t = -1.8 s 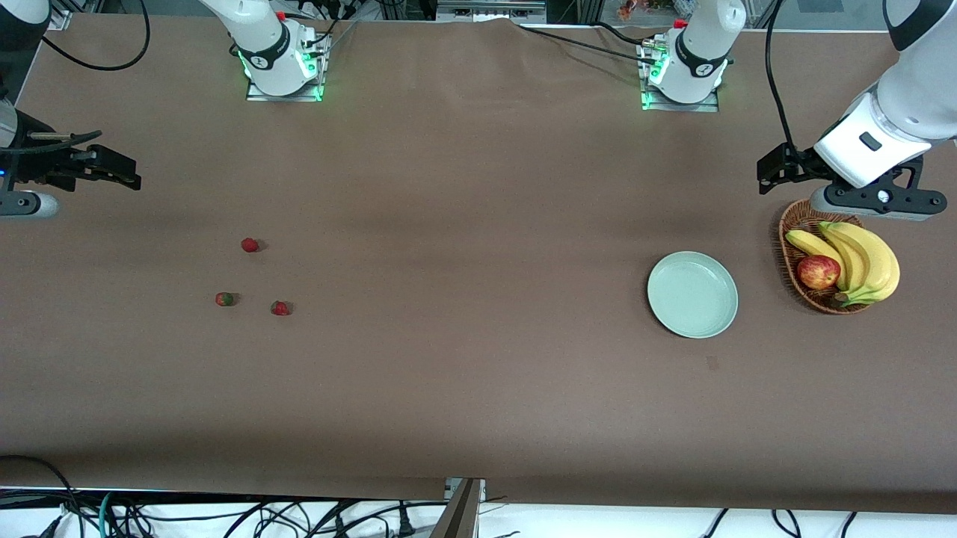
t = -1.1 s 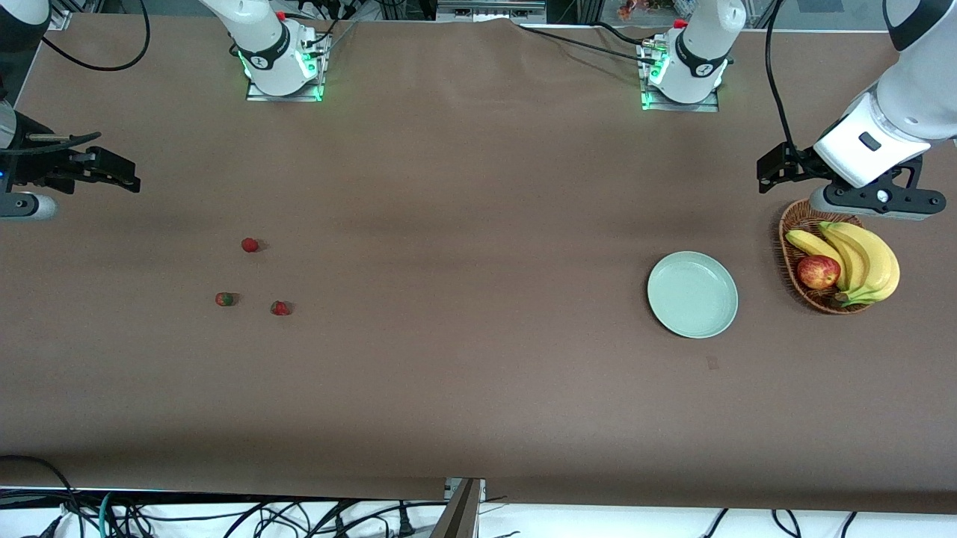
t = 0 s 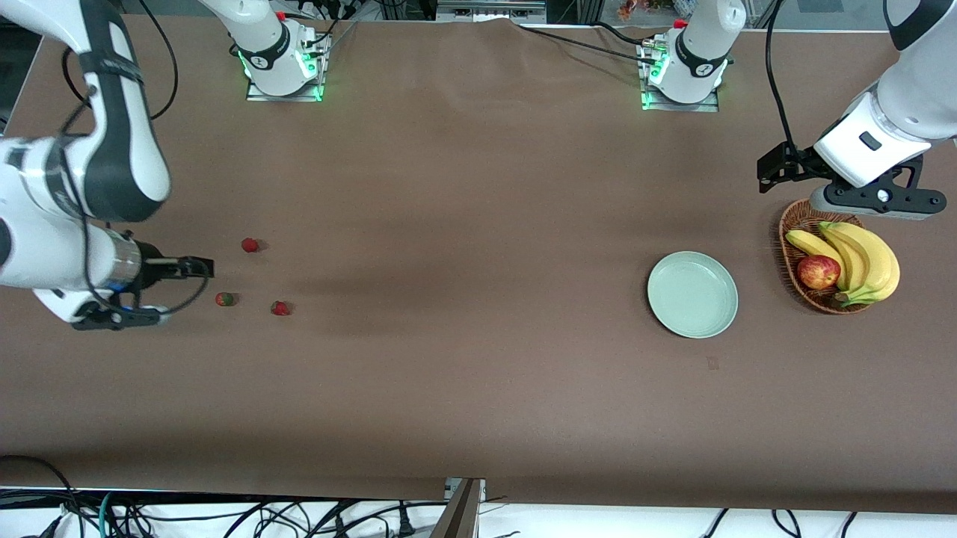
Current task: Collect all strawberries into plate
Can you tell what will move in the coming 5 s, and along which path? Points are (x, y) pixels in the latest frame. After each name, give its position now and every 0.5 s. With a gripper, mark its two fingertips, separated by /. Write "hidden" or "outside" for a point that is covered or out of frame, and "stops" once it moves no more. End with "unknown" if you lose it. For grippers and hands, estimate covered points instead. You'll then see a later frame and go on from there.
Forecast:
red strawberry: (280, 308) (280, 308) (280, 308) (280, 308) (280, 308) (280, 308) hidden hidden hidden (544, 260) (544, 260)
robot's left gripper: (762, 187)/(823, 192) (762, 187)/(823, 192) (762, 187)/(823, 192) (762, 187)/(823, 192) (762, 187)/(823, 192) (762, 187)/(823, 192) (763, 187)/(823, 192) (763, 187)/(823, 192) (763, 187)/(824, 192) (765, 189)/(824, 193) (725, 208)/(778, 214)
robot's right gripper: (159, 274)/(208, 271) (224, 303)/(267, 297) (243, 307)/(283, 302) (254, 309)/(292, 305) (265, 309)/(286, 307) (278, 315)/(291, 313) (367, 308)/(380, 309) (460, 282)/(473, 284) (522, 253)/(535, 254) (533, 254)/(554, 256) (465, 275)/(505, 281)

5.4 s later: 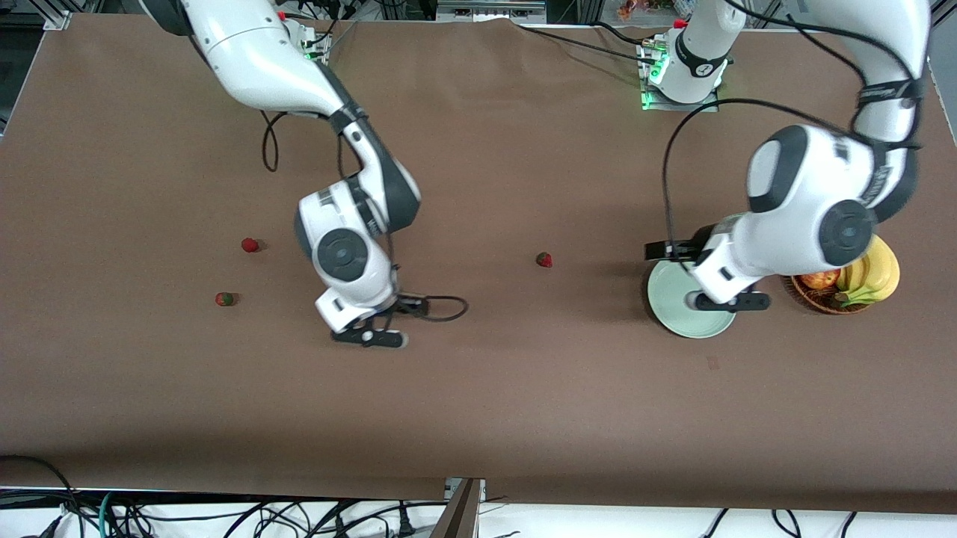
robot's left gripper: (650, 254)/(694, 254) (554, 275)/(594, 270) (535, 276)/(574, 269) (523, 264)/(560, 258) (529, 263)/(549, 260) (540, 268)/(553, 266) (614, 280)/(627, 280) (673, 291)/(687, 295) (672, 288)/(693, 295) (667, 290)/(706, 303) (658, 287)/(698, 300)
robot's right gripper: (375, 307)/(417, 312) (270, 325)/(313, 323) (205, 318)/(247, 312) (207, 307)/(246, 300) (202, 305)/(241, 297) (214, 303)/(233, 300) (217, 305)/(232, 302) (274, 320)/(289, 318) (385, 308)/(399, 309) (487, 275)/(501, 277) (532, 261)/(546, 262)

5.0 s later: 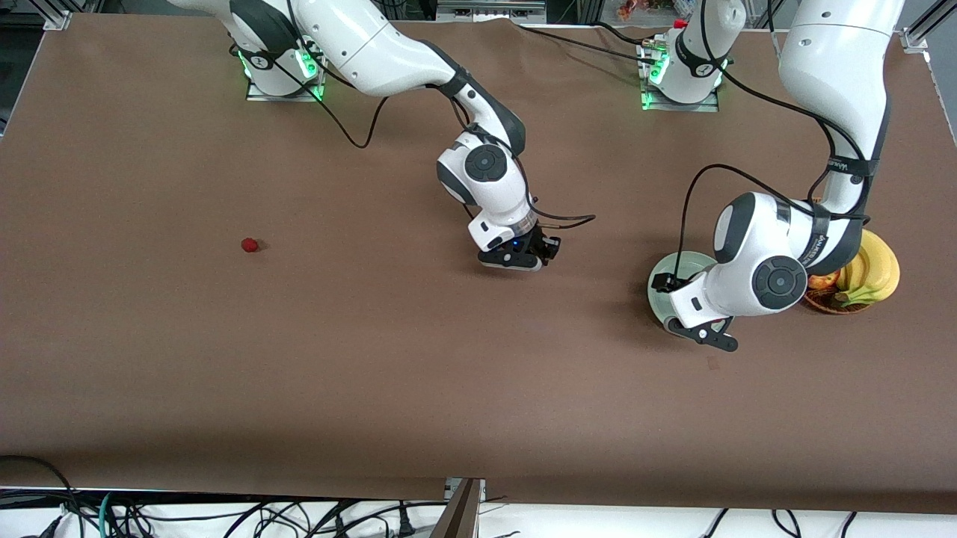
red strawberry with green top: hidden hidden (538, 259) hidden hidden hidden hidden hidden hidden (667, 275) (667, 275)
robot's left gripper: (659, 287)/(699, 301) (638, 283)/(678, 295) (580, 271)/(620, 275) (523, 269)/(561, 264) (515, 263)/(551, 256) (524, 261)/(542, 258) (554, 264)/(568, 262) (642, 278)/(655, 281) (665, 282)/(678, 288) (660, 283)/(691, 296) (662, 281)/(699, 296)
robot's right gripper: (532, 261)/(545, 262) (503, 270)/(540, 276) (383, 294)/(427, 297) (254, 298)/(297, 296) (218, 282)/(260, 276) (230, 262)/(268, 257) (233, 252)/(270, 248) (244, 251)/(260, 249) (250, 268)/(264, 265) (352, 296)/(366, 298) (471, 289)/(484, 292)

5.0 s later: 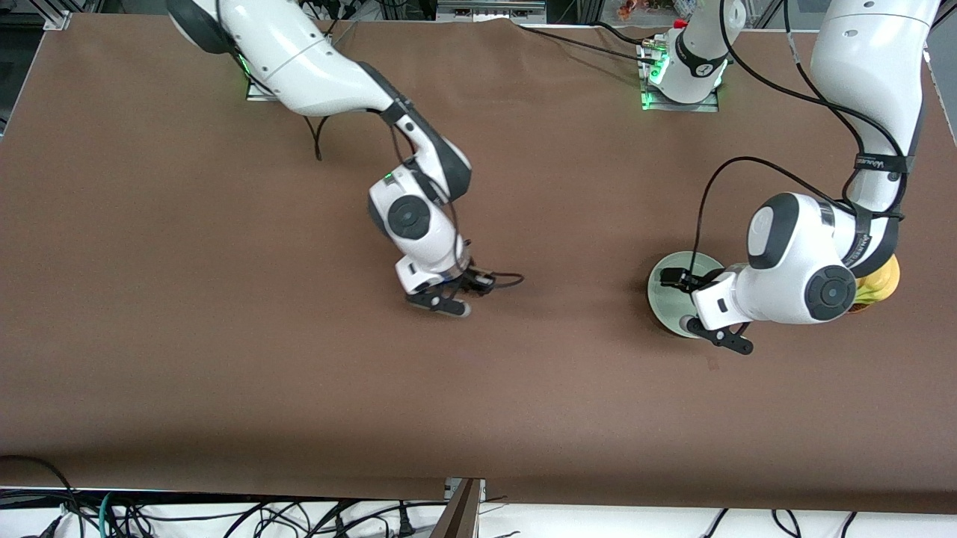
robot's left gripper: (664, 281)/(701, 297) (604, 269)/(643, 278) (588, 276)/(626, 281) (541, 275)/(579, 269) (527, 272)/(562, 263) (532, 267)/(555, 262) (541, 269)/(554, 265) (617, 285)/(631, 285) (672, 293)/(685, 296) (662, 292)/(696, 301) (685, 270)/(730, 284)
robot's right gripper: (466, 290)/(479, 293) (518, 269)/(531, 272) (472, 294)/(509, 302) (364, 324)/(407, 323) (232, 321)/(280, 314) (125, 259)/(182, 254) (96, 192)/(158, 188) (77, 171)/(140, 167) (83, 174)/(144, 169) stops

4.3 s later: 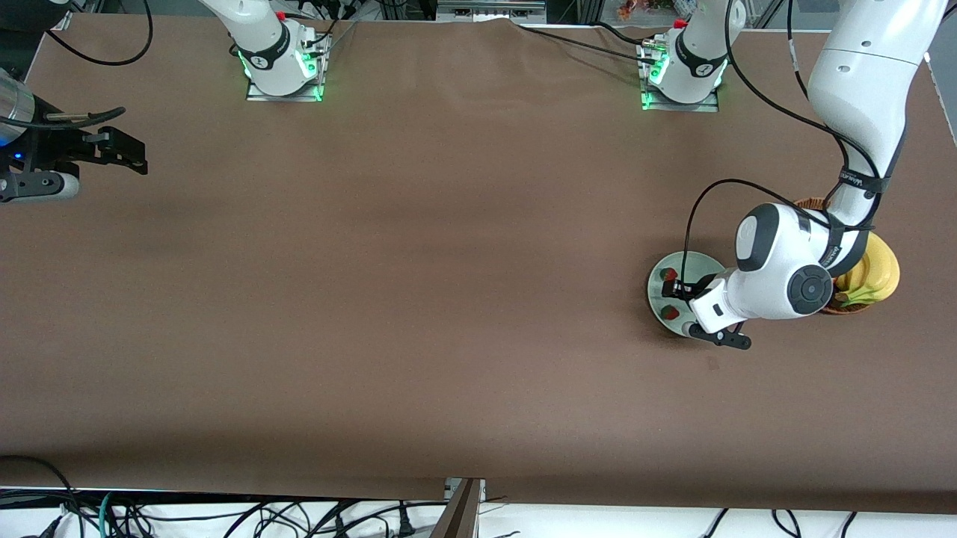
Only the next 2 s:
robot's left gripper: (664, 292)/(689, 298) (676, 279)/(717, 291) (714, 251)/(766, 269) (739, 247)/(799, 262) (791, 214)/(850, 213)

